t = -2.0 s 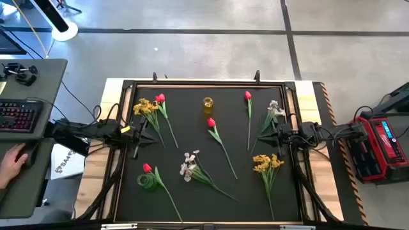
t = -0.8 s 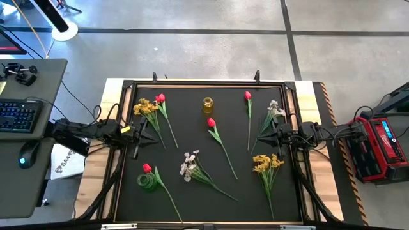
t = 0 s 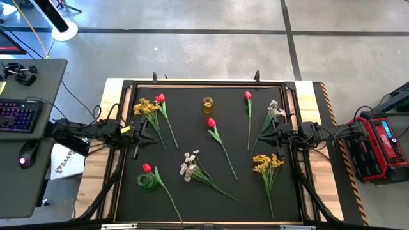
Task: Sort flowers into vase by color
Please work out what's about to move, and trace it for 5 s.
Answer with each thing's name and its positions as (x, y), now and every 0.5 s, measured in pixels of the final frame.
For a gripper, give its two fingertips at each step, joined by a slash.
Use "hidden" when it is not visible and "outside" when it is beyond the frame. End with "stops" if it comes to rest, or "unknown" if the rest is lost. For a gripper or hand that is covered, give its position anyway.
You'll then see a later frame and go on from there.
red tulip: (249, 115) (249, 115) (249, 115) (249, 115) (249, 115) (247, 113) (238, 105) (230, 93) (216, 88) (207, 80) (204, 79)
left gripper: (159, 141)/(159, 141) (159, 141)/(159, 141) (159, 141)/(159, 141) (159, 138)/(159, 138) (160, 136)/(160, 136) (160, 134)/(160, 134) stops
right gripper: (257, 138)/(257, 138) (259, 128)/(259, 128) (254, 125)/(254, 123) (247, 124)/(247, 116) (246, 121)/(246, 115) (247, 115)/(248, 114) (237, 105)/(238, 103) (227, 92)/(228, 90) (211, 84)/(212, 82) (203, 76)/(205, 75) (202, 76)/(203, 74)

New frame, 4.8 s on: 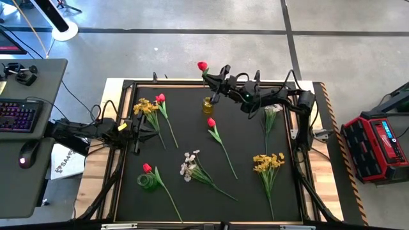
red tulip: (204, 80) (204, 79) (202, 80) (197, 83) stops
left gripper: (159, 132)/(159, 132) (159, 132)/(159, 132) (159, 132)/(159, 132) (159, 132)/(159, 132) (159, 132)/(159, 132) (160, 130)/(160, 130) (163, 129)/(163, 129) (165, 128)/(165, 128) (169, 120)/(169, 120) (165, 125)/(160, 123) (163, 125)/(154, 124)
right gripper: (202, 77)/(203, 75) (201, 76)/(202, 74) (199, 77)/(200, 75) (198, 81)/(200, 75) (202, 83)/(205, 74) (225, 102)/(226, 93) (242, 137)/(243, 129) (243, 159)/(244, 150) (240, 162)/(241, 152) (238, 158)/(238, 148) (236, 156)/(237, 146)

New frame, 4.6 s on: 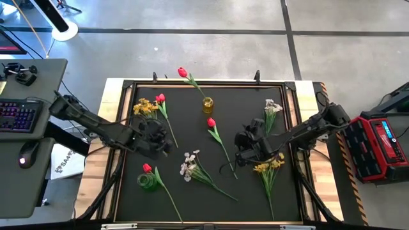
yellow flower bunch: (150, 117) (150, 117) (150, 117) (150, 117) (151, 117) (153, 115) (158, 109) (167, 111) (161, 128) (151, 156) (151, 163)
red tulip: (166, 115) (166, 115) (166, 115) (166, 115) (166, 115) (167, 114) (168, 113) (178, 126) (185, 135) stops
left gripper: (164, 127)/(157, 124) (162, 125)/(154, 124) (161, 124)/(150, 125) (160, 122)/(148, 125) (157, 122)/(151, 124) (156, 122)/(154, 123) (159, 119)/(157, 119) (164, 123)/(162, 122) (157, 142)/(156, 140) (145, 168)/(144, 166) (145, 174)/(144, 172)

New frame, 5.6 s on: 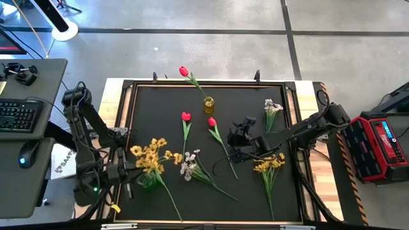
yellow flower bunch: (153, 158) (151, 158) (149, 162) (150, 178) (145, 181) (146, 163) (150, 169) (143, 184) stops
left gripper: (148, 170)/(148, 168) (147, 169)/(146, 167) (145, 172)/(145, 168) (141, 182)/(142, 168) (134, 179)/(135, 166) (130, 162)/(131, 151) (132, 172)/(133, 162) (139, 178)/(138, 170) (151, 176)/(150, 169) (169, 177)/(164, 169) (168, 181)/(161, 173)

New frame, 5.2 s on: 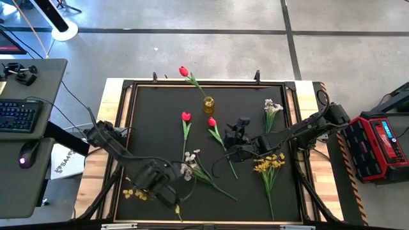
yellow flower bunch: (139, 185) (132, 187) (132, 187) (131, 187) (130, 188) (127, 189) stops
red tulip: (220, 142) (220, 142) (220, 142) (220, 142) (220, 142) (220, 142) (220, 142) (221, 141) (222, 141) (220, 134) (215, 113)
left gripper: (162, 183)/(155, 175) (152, 178)/(146, 170) (153, 175)/(151, 165) (155, 171)/(156, 160) (161, 165)/(164, 154) (188, 144)/(180, 141) (178, 112)/(168, 101) (175, 115)/(168, 107) (171, 117)/(168, 114) (170, 121)/(169, 120) (171, 126)/(171, 125)
right gripper: (226, 153)/(228, 143) (226, 153)/(228, 143) (226, 153)/(228, 143) (226, 153)/(228, 143) (226, 153)/(228, 143) (226, 153)/(228, 143) (228, 155)/(230, 145) (225, 150)/(228, 144) (223, 145)/(225, 142) (219, 136)/(221, 135) (216, 118)/(217, 116)

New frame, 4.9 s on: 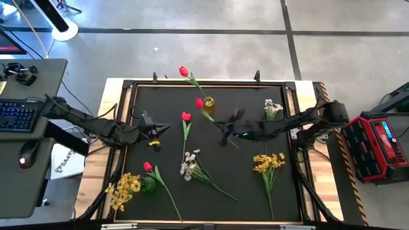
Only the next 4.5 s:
red tulip: (213, 119) (218, 90) (206, 75) (201, 75) stops
right gripper: (215, 123)/(216, 122) (216, 97)/(217, 95) (204, 80)/(205, 78) (200, 80)/(202, 78) (201, 83)/(204, 79) (202, 87)/(205, 80) (212, 99)/(214, 91) (223, 114)/(225, 106) (235, 129)/(237, 121) (249, 145)/(250, 136)

